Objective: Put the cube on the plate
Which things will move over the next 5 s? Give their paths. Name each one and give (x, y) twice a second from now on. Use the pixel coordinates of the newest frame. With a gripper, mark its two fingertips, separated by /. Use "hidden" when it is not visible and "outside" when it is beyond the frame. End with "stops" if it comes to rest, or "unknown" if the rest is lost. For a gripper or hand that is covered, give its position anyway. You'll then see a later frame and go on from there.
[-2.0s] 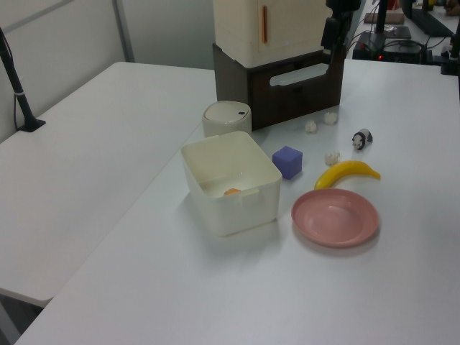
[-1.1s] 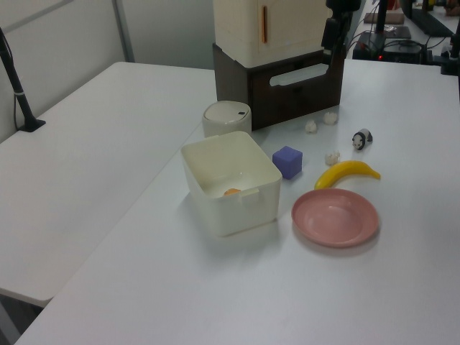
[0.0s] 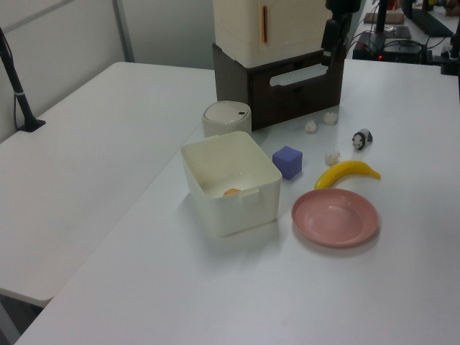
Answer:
gripper: (336, 53)/(326, 64) (339, 55)/(329, 67) (339, 56)/(329, 68) (337, 61)/(327, 73) (341, 60)/(332, 73) (342, 72)/(333, 86) (312, 115)/(295, 132) (313, 129)/(293, 146) (312, 139)/(291, 155) (308, 135)/(287, 150) (303, 149)/(281, 165)

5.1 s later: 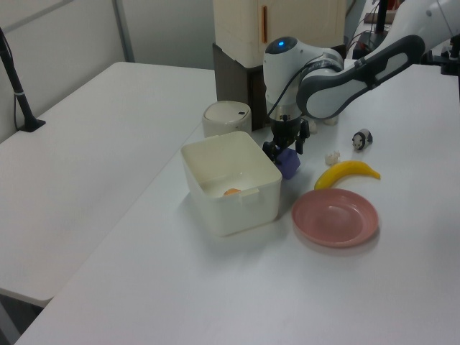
purple cube: (286, 163) (285, 163) (284, 162) (283, 161) (282, 161) (282, 161) (283, 161) (285, 158) (295, 151) (321, 160) (340, 184)
gripper: (300, 151)/(278, 167) (295, 157)/(279, 168) (293, 147)/(281, 156) (307, 154)/(296, 165) (307, 144)/(288, 164) (298, 142)/(279, 161) (295, 149)/(277, 167) (290, 154)/(279, 165) (293, 143)/(282, 155) (326, 153)/(317, 170) (342, 177)/(337, 196)

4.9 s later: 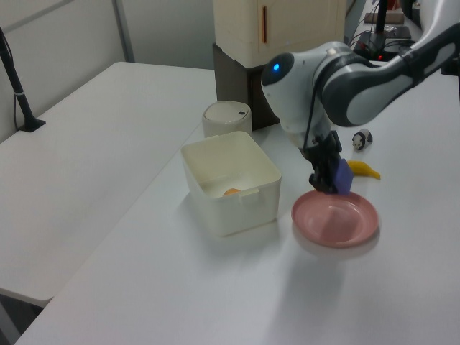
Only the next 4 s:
purple cube: (337, 176) (347, 202) (344, 208) (351, 208) stops
gripper: (338, 170)/(332, 189) (348, 195)/(342, 215) (347, 187)/(338, 215) (342, 168)/(329, 198) (346, 98)/(330, 121) (372, 34)/(351, 47) (364, 32)/(343, 43) (351, 49)/(332, 62) (347, 54)/(330, 67)

